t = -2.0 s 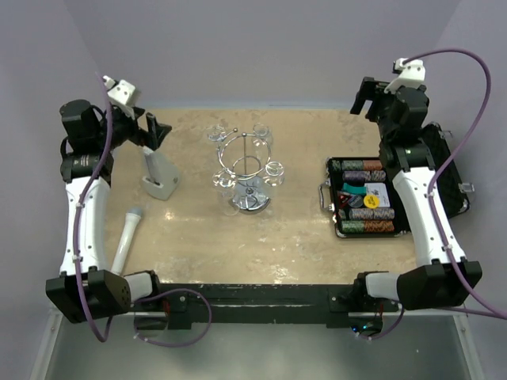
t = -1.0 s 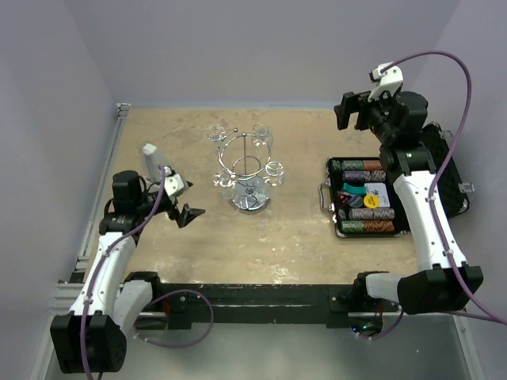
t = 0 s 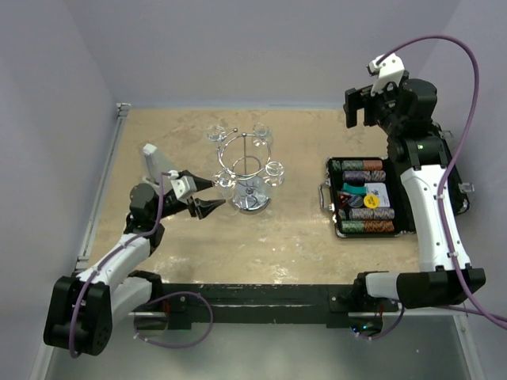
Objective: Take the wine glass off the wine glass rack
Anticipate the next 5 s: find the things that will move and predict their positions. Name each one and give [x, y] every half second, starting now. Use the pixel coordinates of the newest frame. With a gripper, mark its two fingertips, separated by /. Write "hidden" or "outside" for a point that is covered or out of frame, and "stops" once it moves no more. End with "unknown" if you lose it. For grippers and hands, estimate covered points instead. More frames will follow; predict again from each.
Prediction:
clear slender wine glass: [227, 196] [227, 196] [227, 196] [227, 197] [226, 198] [223, 199] [219, 199] [211, 198] [200, 195] [188, 216] [186, 235]
robot's left gripper: [218, 184]/[225, 200] [228, 184]/[233, 195] [229, 182]/[232, 187] [231, 185]/[231, 185] [230, 187]/[230, 187] [228, 186]/[228, 187] [225, 188]/[225, 189] [219, 187]/[220, 187] [208, 172]/[209, 173] [198, 193]/[198, 193] [193, 209]/[193, 209]
robot's right gripper: [346, 105]/[379, 93] [346, 106]/[379, 94] [345, 104]/[378, 93] [345, 105]/[377, 93] [345, 106]/[378, 94] [342, 112]/[374, 100] [341, 113]/[372, 101] [337, 117]/[367, 105] [313, 128]/[340, 105] [259, 177]/[265, 141] [224, 239]/[209, 209]

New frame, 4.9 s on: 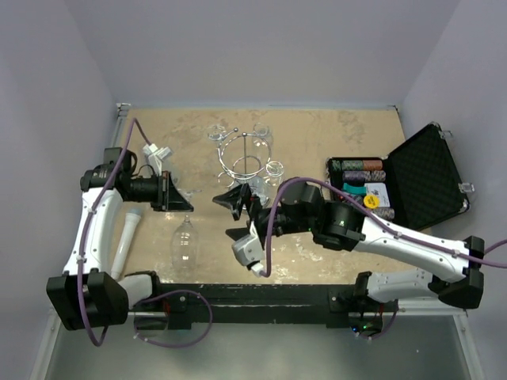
clear slender wine glass: [185, 234] [192, 241] [198, 245] [201, 248] [200, 247] [194, 239] [174, 215] [202, 78] [289, 70] [309, 97] [314, 109]
robot's left gripper: [193, 208]/[193, 208] [199, 218]/[199, 217] [205, 229]/[205, 228] [206, 227]/[206, 226] [206, 226]/[206, 226] [200, 221]/[198, 206] [176, 199]/[170, 180] [162, 188]/[160, 171] [142, 169]/[155, 165] [128, 152]/[147, 153] [128, 154]/[148, 154]
robot's right gripper: [225, 231]/[212, 201] [217, 257]/[195, 241] [212, 258]/[189, 246] [207, 262]/[185, 252] [203, 262]/[184, 253] [197, 255]/[179, 240] [181, 225]/[172, 198] [185, 83]/[203, 54] [279, 70]/[301, 56] [300, 91]/[320, 83] [304, 106]/[323, 99]

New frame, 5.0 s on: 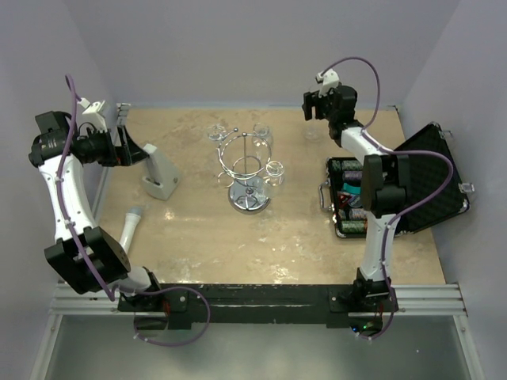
clear slender wine glass: [314, 109] [316, 114] [320, 122] [323, 128] stops
robot's left gripper: [128, 154]/[148, 154] [129, 153]/[149, 153] [133, 156]/[152, 156] [147, 162]/[166, 168] [175, 161]/[191, 179] [194, 147]/[203, 161] [200, 146]/[207, 159] [206, 148]/[209, 158] [208, 143]/[212, 151] [217, 141]/[220, 149] [220, 143]/[222, 149]
robot's right gripper: [304, 106]/[323, 99] [306, 112]/[326, 105] [311, 118]/[331, 112] [313, 117]/[337, 109] [321, 103]/[348, 96] [326, 85]/[356, 74] [332, 83]/[363, 69] [334, 89]/[365, 74] [336, 91]/[367, 75] stops

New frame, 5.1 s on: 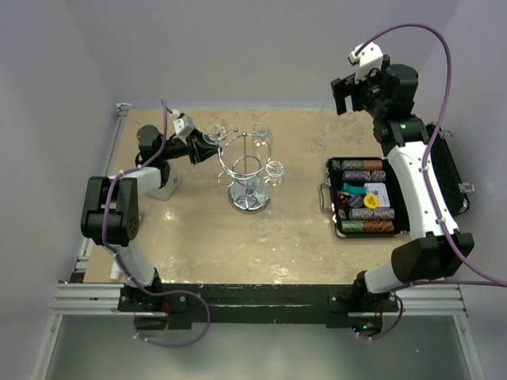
clear round wine glass: [221, 148] [221, 148] [219, 147] [218, 145] [216, 143] [208, 136] [198, 126] [176, 106] [178, 155] [185, 190] [191, 208]
robot's left gripper: [221, 143]/[222, 148] [223, 146]/[223, 148] [221, 141]/[222, 143] [220, 137]/[221, 139] [217, 136]/[218, 138] [213, 130]/[214, 132] [203, 125]/[204, 126] [177, 96]/[178, 97] [185, 152]/[186, 153] [192, 183]/[193, 183] [197, 197]/[198, 196]
robot's right gripper: [335, 93]/[365, 78] [336, 93]/[366, 77] [336, 93]/[366, 77] [336, 95]/[367, 79] [336, 96]/[366, 81] [336, 96]/[366, 80] [329, 92]/[358, 76] [268, 106]/[286, 76] [231, 185]/[223, 159] [220, 223]/[200, 211] [207, 228]/[187, 220]

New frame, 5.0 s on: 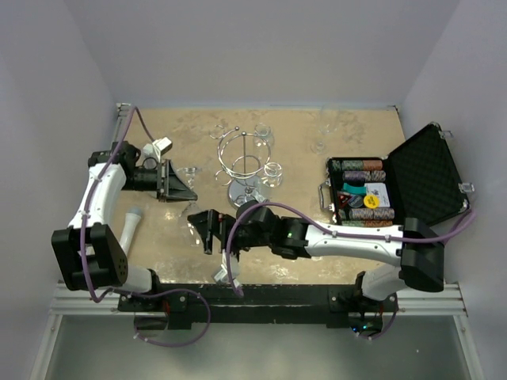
clear round wine glass: [191, 207] [194, 216] [195, 216] [195, 215] [193, 212] [185, 205] [168, 176] [184, 117] [241, 87] [280, 89] [284, 107]
robot's left gripper: [197, 196]/[197, 195] [201, 205]/[201, 203] [201, 203]/[201, 202] [201, 202]/[201, 200] [196, 197]/[196, 190] [179, 192]/[177, 181] [161, 184]/[159, 174] [147, 166]/[147, 161] [142, 158]/[144, 155] [151, 146]/[157, 145] [148, 140]/[155, 139]
robot's right gripper: [207, 227]/[188, 219] [205, 229]/[185, 225] [203, 234]/[184, 230] [202, 234]/[184, 229] [201, 231]/[184, 224] [194, 224]/[178, 213] [173, 201]/[162, 181] [178, 114]/[185, 84] [233, 79]/[250, 56] [267, 91]/[284, 74] [273, 107]/[288, 91]

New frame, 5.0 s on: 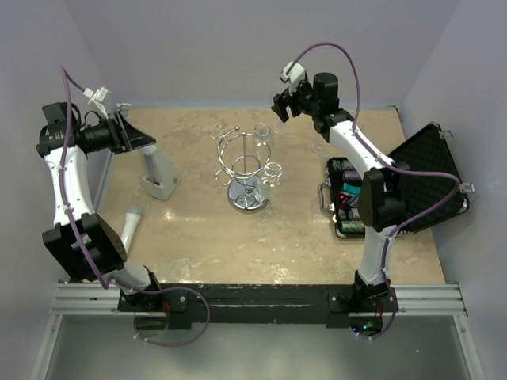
clear round wine glass: [284, 108] [283, 116] [285, 119] [287, 120] [290, 123] stops
robot's left gripper: [148, 140]/[155, 139] [147, 141]/[154, 138] [147, 145]/[156, 143] [147, 145]/[156, 143] [151, 150]/[159, 149] [152, 150]/[160, 149] [150, 144]/[159, 145] [151, 143]/[160, 145] stops
robot's right gripper: [273, 107]/[288, 91] [274, 116]/[289, 102] [277, 117]/[292, 104] [278, 119]/[293, 105] [280, 121]/[297, 107] [283, 109]/[303, 93] [306, 123]/[329, 100] [306, 198]/[315, 170] [277, 205]/[286, 178] [270, 196]/[280, 171] [266, 194]/[276, 169]

